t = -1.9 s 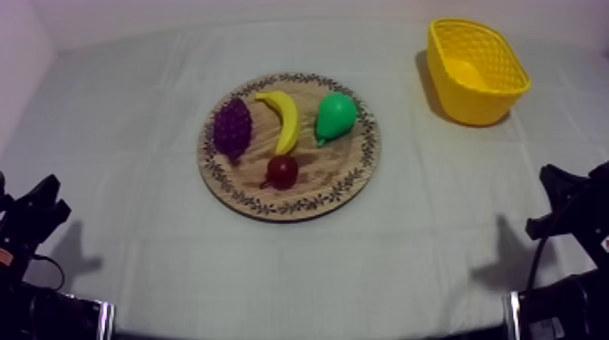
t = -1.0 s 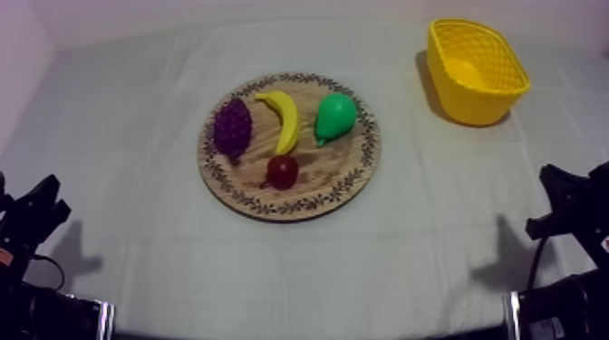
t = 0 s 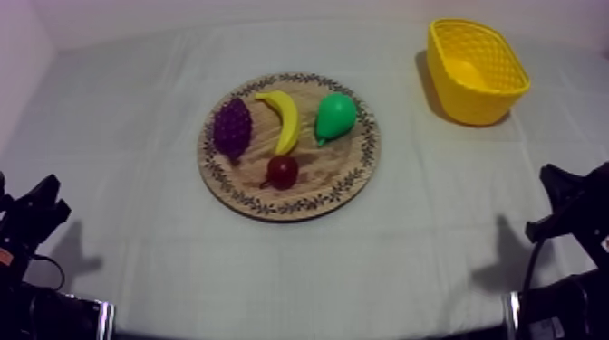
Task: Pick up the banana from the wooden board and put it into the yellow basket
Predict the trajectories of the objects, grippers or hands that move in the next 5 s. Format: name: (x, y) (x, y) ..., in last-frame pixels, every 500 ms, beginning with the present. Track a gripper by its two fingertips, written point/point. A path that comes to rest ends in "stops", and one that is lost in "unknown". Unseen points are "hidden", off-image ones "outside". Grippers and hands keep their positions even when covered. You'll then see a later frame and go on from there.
robot's right gripper: (544, 170)/(545, 170) (545, 170)/(546, 170) (546, 162)/(547, 162) (548, 99)/(549, 99) (527, 24)/(528, 23) outside (374, 15)/(375, 14) (328, 11)/(329, 10) (292, 34)/(293, 33) (289, 31)/(290, 31) (277, 41)/(302, 30)

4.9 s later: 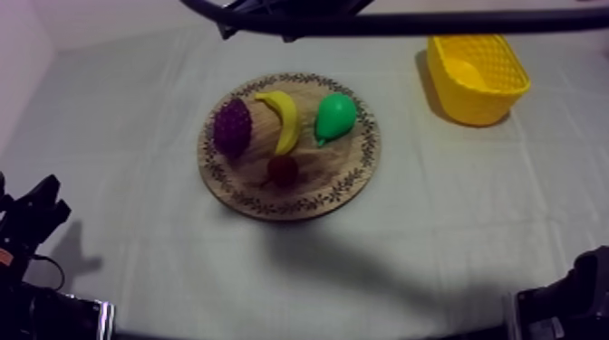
yellow toy banana: (286, 119) (286, 119) (286, 119) (286, 119) (286, 119) (287, 119) (295, 102) (325, 70) (427, 23) (492, 9) (504, 20)
robot's right gripper: (284, 36)/(295, 32) (262, 52)/(322, 26) (260, 78)/(316, 53) (261, 100)/(309, 78) (264, 112)/(306, 93) (275, 118)/(301, 107) (279, 110)/(297, 102) (304, 53)/(326, 45) outside outside (496, 7)/(512, 7)

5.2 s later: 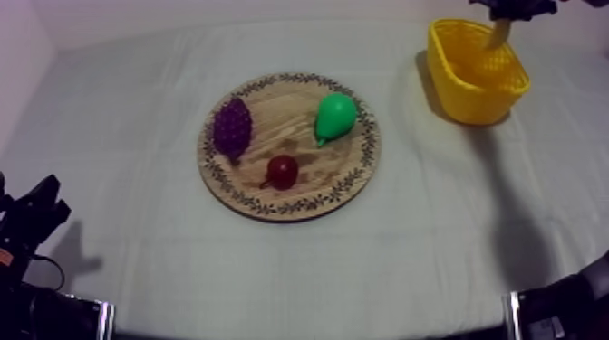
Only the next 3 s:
yellow toy banana: (501, 26) (488, 51) (463, 71) stops
robot's right gripper: (488, 18)/(504, 18) (473, 45)/(497, 44) (508, 21)/(520, 21) (552, 64)/(553, 64) (548, 159)/(549, 159) (551, 169)/(552, 168) (550, 169)/(551, 169)

